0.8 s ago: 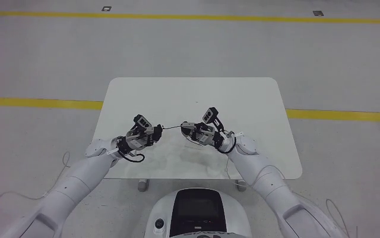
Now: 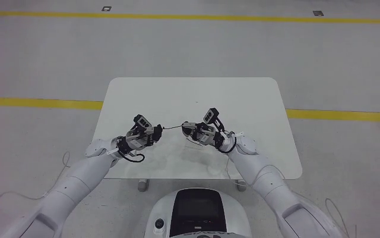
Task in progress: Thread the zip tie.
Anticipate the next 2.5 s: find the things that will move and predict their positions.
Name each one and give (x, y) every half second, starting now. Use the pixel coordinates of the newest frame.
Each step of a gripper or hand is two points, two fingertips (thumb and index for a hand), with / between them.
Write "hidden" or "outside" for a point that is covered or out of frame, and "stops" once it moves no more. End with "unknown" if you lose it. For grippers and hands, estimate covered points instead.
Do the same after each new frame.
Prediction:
black zip tie: (172, 127) (172, 128) (172, 129) (172, 130) (169, 135) (170, 141)
robot's left gripper: (162, 129)/(162, 129) (162, 129)/(162, 129) (162, 129)/(162, 129) (162, 129)/(162, 129) (160, 134)/(160, 134) (161, 142)/(160, 142)
robot's right gripper: (182, 124)/(182, 124) (184, 124)/(183, 124) (185, 124)/(185, 124) (191, 119)/(189, 123) (203, 113)/(194, 131) (203, 114)/(195, 130)

